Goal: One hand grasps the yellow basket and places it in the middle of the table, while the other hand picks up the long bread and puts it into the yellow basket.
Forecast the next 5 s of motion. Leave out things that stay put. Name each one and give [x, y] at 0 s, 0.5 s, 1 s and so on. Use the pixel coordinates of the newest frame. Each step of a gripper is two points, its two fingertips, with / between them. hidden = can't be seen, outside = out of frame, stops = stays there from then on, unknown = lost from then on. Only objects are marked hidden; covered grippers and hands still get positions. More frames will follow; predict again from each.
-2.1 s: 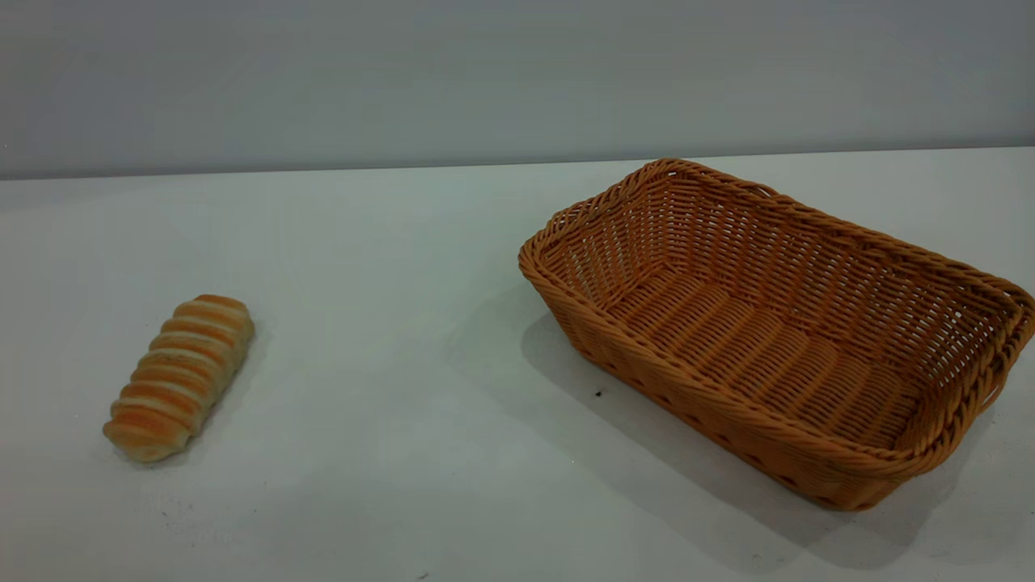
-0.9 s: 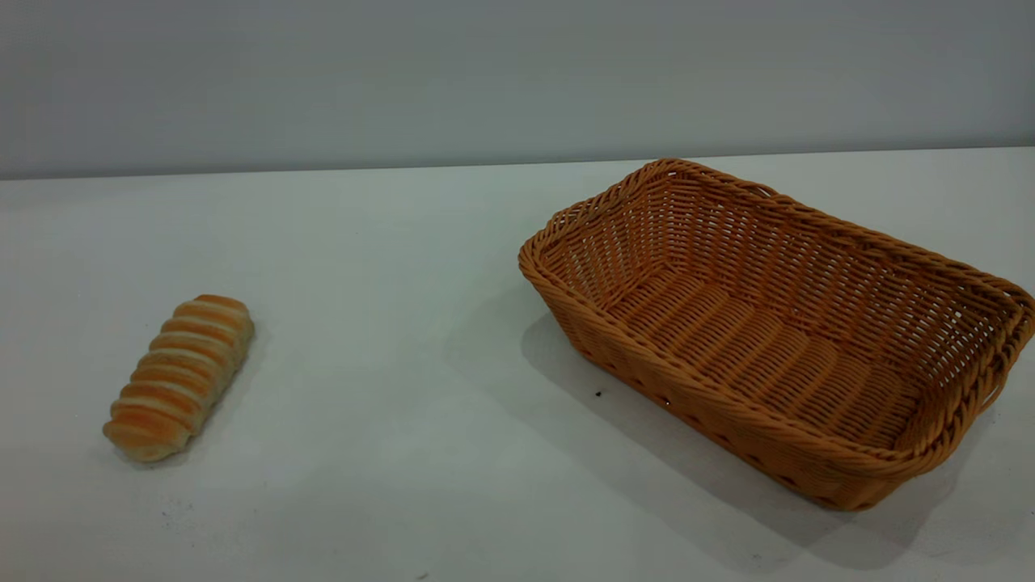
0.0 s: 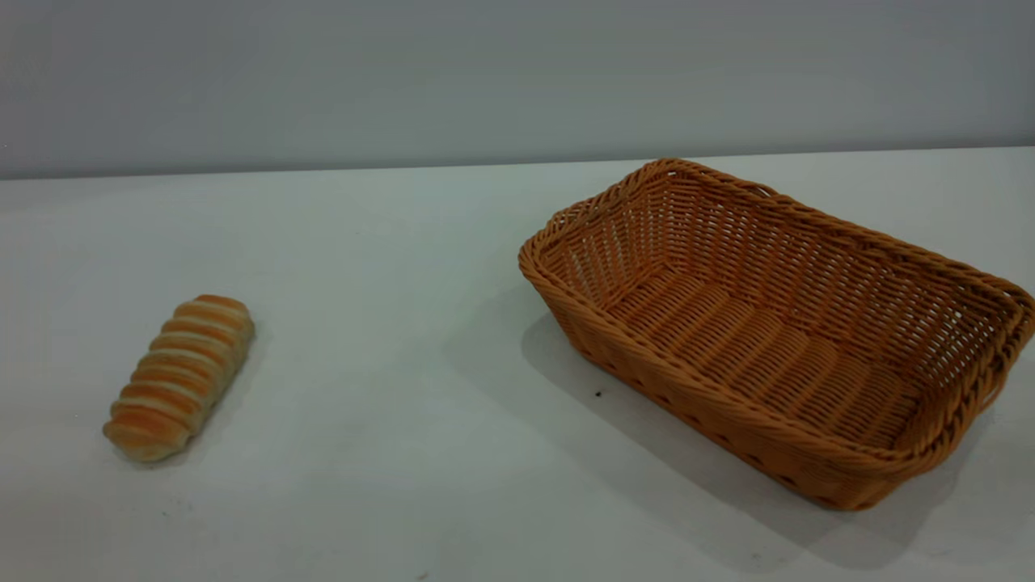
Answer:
woven wicker basket: [778, 330] [778, 330] [778, 330] [777, 330] [755, 331] [734, 331] [621, 337] [463, 346] [467, 373] stops
robot's left gripper: outside outside outside outside outside outside outside outside outside outside/[32, 327] [52, 306]/[129, 303]
robot's right gripper: outside outside [954, 241]/outside [950, 339]/outside [931, 384]/[1029, 409] [929, 421]/[968, 433] [824, 333]/[830, 335] [665, 349]/[672, 351] [638, 338]/[701, 351] [650, 274]/[730, 272] [676, 275]/[754, 270]

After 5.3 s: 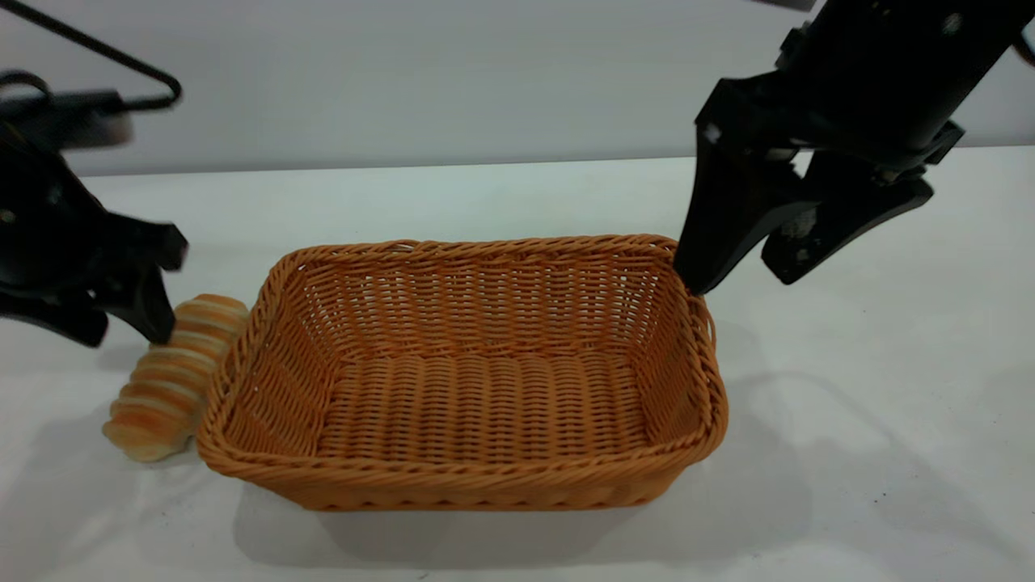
long ridged bread: [179, 377] [179, 377] [171, 374] [208, 270] [336, 230] [442, 326] [453, 394] stops
robot's left gripper: [97, 330]/[167, 329] [143, 383]/[206, 383] [165, 387]/[174, 387] [117, 229]/[126, 230] [350, 217]/[359, 219] [397, 295]/[438, 308] [218, 137]/[286, 152] outside outside outside outside
robot's right gripper: [694, 273]/[770, 268] [730, 240]/[803, 233] [739, 229]/[812, 222] [744, 232]/[816, 225] [748, 235]/[819, 226] [798, 119]/[871, 114] outside outside outside outside outside

